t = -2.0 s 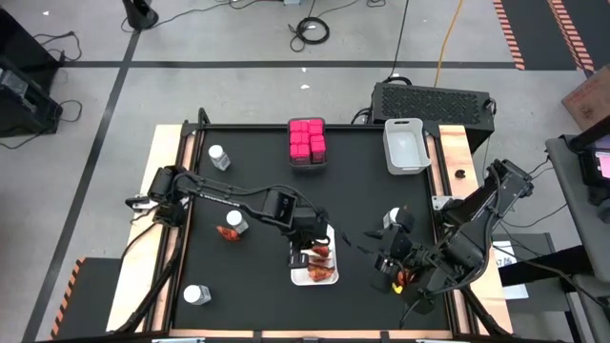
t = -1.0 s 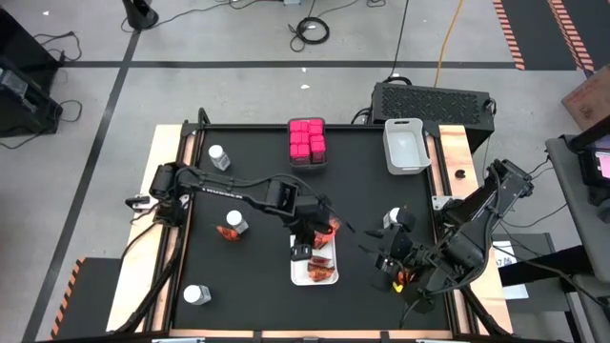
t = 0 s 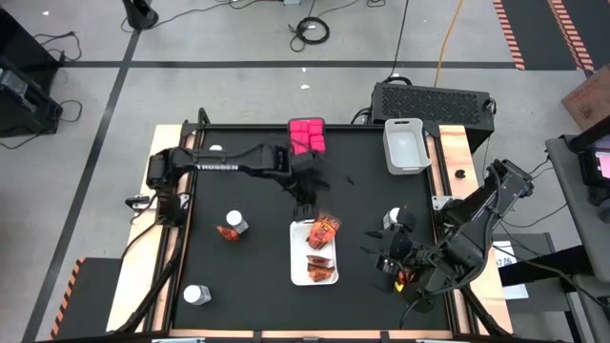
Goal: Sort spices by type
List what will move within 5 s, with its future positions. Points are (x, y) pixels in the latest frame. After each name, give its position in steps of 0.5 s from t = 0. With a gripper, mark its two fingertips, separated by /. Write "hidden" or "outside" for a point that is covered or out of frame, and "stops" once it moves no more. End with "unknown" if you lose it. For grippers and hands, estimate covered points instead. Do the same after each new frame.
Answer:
red-orange spice packet: (323, 231) (323, 231) (323, 231) (323, 231) (323, 230) (324, 229) (326, 227) (324, 240) (322, 250) (320, 251) (317, 251)
left gripper: (323, 190)/(330, 184) (325, 197)/(337, 187) (326, 203)/(341, 188) (323, 204)/(337, 187) (321, 212)/(335, 195) (323, 216)/(332, 205) (324, 220)/(330, 214) (323, 237)/(327, 232) (323, 248)/(326, 244) (322, 249)/(328, 242) (319, 248)/(331, 237)
right gripper: (360, 248)/(365, 233) (361, 242)/(367, 228) (362, 237)/(368, 223) (360, 235)/(367, 222) (361, 239)/(368, 224) (362, 241)/(369, 227) (363, 243)/(369, 229) (366, 250)/(372, 235) (368, 255)/(374, 241) stops

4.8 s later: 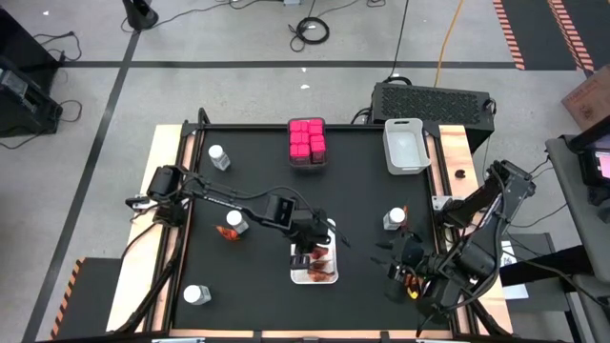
red-orange spice packet: (403, 216) (403, 216) (403, 216) (403, 216) (403, 216) (403, 217) (403, 217) (406, 216) (376, 186) (335, 185) (321, 188)
left gripper: (320, 249)/(330, 240) (318, 246)/(332, 232) (301, 221)/(315, 198) (293, 191)/(307, 173) (289, 170)/(304, 154) (290, 164)/(306, 148) (290, 164)/(306, 148) (290, 164)/(306, 148) (297, 169)/(311, 156) (306, 180)/(321, 170) (311, 187)/(324, 177)
right gripper: (370, 258)/(376, 244) (369, 255)/(375, 241) (372, 233)/(380, 220) (376, 226)/(380, 208) (384, 220)/(385, 203) (394, 219)/(394, 207) (396, 219)/(396, 210) (400, 217)/(400, 211) (375, 188)/(374, 183) (338, 186)/(337, 182) (323, 189)/(322, 184)

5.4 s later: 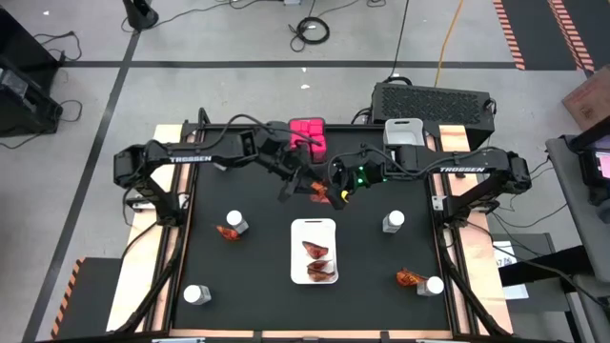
red-orange spice packet: (320, 191) (318, 193) (316, 195) (315, 198) (314, 193) (306, 178) (311, 196) (316, 213) (322, 225) (321, 232) (319, 234)
left gripper: (315, 192)/(326, 180) (316, 194)/(324, 184) (317, 195)/(322, 188) (317, 193)/(321, 190) (314, 189)/(318, 185) (303, 173)/(306, 170) (307, 192)/(309, 188) (311, 211)/(313, 207) (317, 223)/(319, 219) (317, 231)/(319, 227) (314, 234)/(317, 229)
right gripper: (322, 190)/(322, 185) (323, 190)/(322, 185) (323, 191)/(322, 186) (322, 194)/(321, 183) (325, 191)/(325, 173) (340, 176)/(346, 159) (344, 183)/(349, 165) (348, 189)/(353, 172) (352, 192)/(357, 175) stops

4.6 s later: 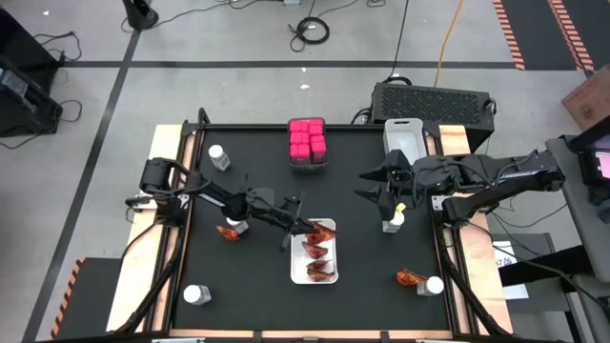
red-orange spice packet: (228, 232) (228, 232) (228, 232) (228, 232) (228, 232) (228, 232) (228, 236) (228, 240) (231, 244) (253, 234) (307, 197)
left gripper: (316, 232)/(318, 229) (314, 234)/(316, 229) (312, 228)/(318, 217) (307, 221)/(314, 206) (287, 210)/(291, 197) (237, 224)/(250, 215) (226, 230)/(239, 223) (226, 234)/(235, 230) (226, 236)/(233, 234) (244, 225)/(249, 223) (295, 195)/(299, 191)
right gripper: (354, 191)/(359, 176) (353, 191)/(359, 176) (353, 190)/(359, 175) (354, 192)/(359, 177) (359, 209)/(363, 193) stops

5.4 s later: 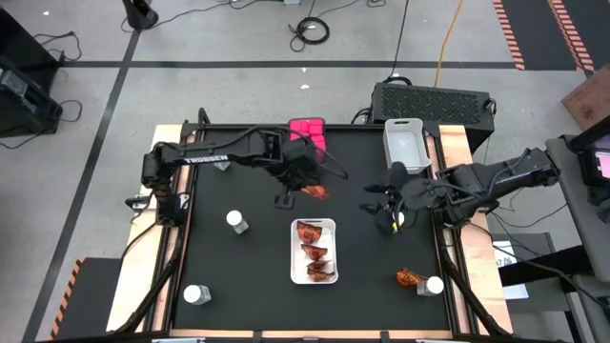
red-orange spice packet: (315, 191) (314, 211) (312, 222) (308, 228) (309, 230) (310, 232) (312, 229) stops
left gripper: (303, 190)/(308, 186) (303, 207)/(308, 203) (302, 219)/(307, 215) (300, 226)/(306, 222) (302, 229)/(314, 224) (304, 231)/(322, 225) (306, 227)/(328, 216) (313, 222)/(333, 215) (318, 216)/(341, 211) (316, 223)/(337, 220) (317, 223)/(340, 221)
right gripper: (359, 206)/(363, 189) (359, 207)/(365, 190) (359, 212)/(366, 195) (360, 213)/(366, 195) (362, 217)/(368, 198) (364, 221)/(369, 201) (371, 236)/(373, 217) (398, 253)/(399, 235) (405, 269)/(407, 257) (407, 278)/(409, 272) (405, 275)/(407, 271)

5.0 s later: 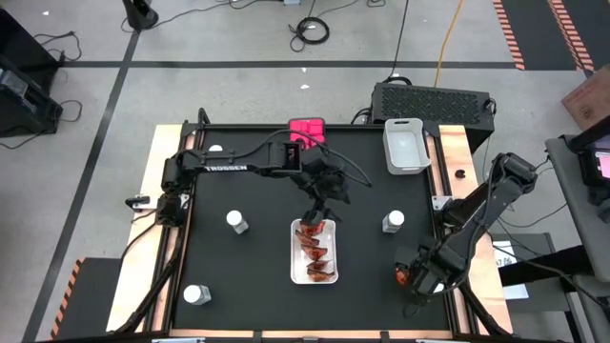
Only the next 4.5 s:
red-orange spice packet: (406, 275) (393, 264) (366, 234) (354, 219) (353, 216) (354, 214) (343, 212) (337, 212) (329, 235) (325, 238)
left gripper: (317, 223)/(340, 221) (316, 222)/(338, 220) (332, 220)/(356, 207) (343, 216)/(361, 203) (347, 212)/(354, 205) (347, 210)/(352, 206) (339, 209)/(345, 205) (333, 207)/(337, 203) (324, 226)/(329, 222) (319, 232)/(324, 229)
right gripper: (405, 275)/(407, 271) (393, 264)/(394, 259) (368, 235)/(368, 230) (358, 219)/(358, 214) (356, 216)/(356, 211) (358, 219)/(356, 204) (391, 208)/(393, 192) (401, 201)/(404, 189) (386, 202)/(390, 191) (379, 200)/(383, 190)

